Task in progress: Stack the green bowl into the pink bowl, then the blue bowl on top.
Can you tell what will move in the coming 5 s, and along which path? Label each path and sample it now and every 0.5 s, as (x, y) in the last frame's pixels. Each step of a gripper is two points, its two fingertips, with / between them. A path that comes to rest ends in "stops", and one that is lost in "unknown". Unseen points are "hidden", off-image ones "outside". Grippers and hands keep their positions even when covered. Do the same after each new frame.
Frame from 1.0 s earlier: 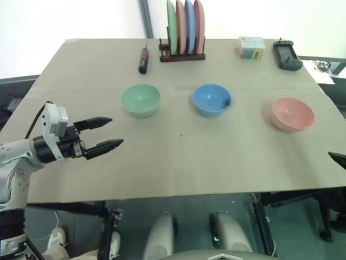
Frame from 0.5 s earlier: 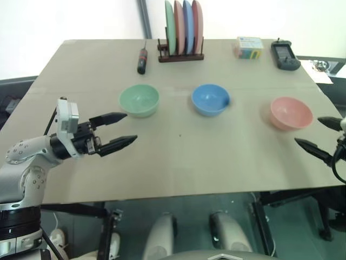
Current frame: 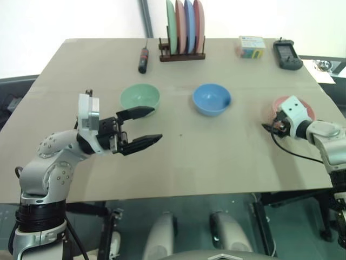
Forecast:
pink bowl: (292, 114) (286, 108) (221, 124) (196, 129) stops
green bowl: (140, 100) (140, 100) (140, 100) (140, 100) (140, 100) (137, 95) (188, 100) (198, 126) (194, 128) stops
blue bowl: (211, 100) (211, 100) (211, 100) (211, 100) (211, 100) (211, 100) (211, 100) (211, 100) (211, 100) (211, 98) (224, 83)
left gripper: (155, 109)/(163, 135) (151, 112)/(161, 138) (144, 111)/(156, 133) (139, 108)/(151, 127) (141, 104)/(148, 121) (142, 105)/(148, 114) (185, 119)/(189, 125) (187, 122)/(185, 143) (146, 107)/(155, 132) (129, 119)/(139, 145) (129, 120)/(140, 147)
right gripper: (277, 113)/(262, 125) (273, 114)/(265, 118) (213, 134)/(208, 142) (196, 129)/(190, 145) (207, 100)/(196, 123) (212, 97)/(200, 120) (257, 126)/(241, 147) (257, 121)/(242, 143) (231, 96)/(227, 117) (215, 106)/(216, 118) (224, 100)/(221, 106)

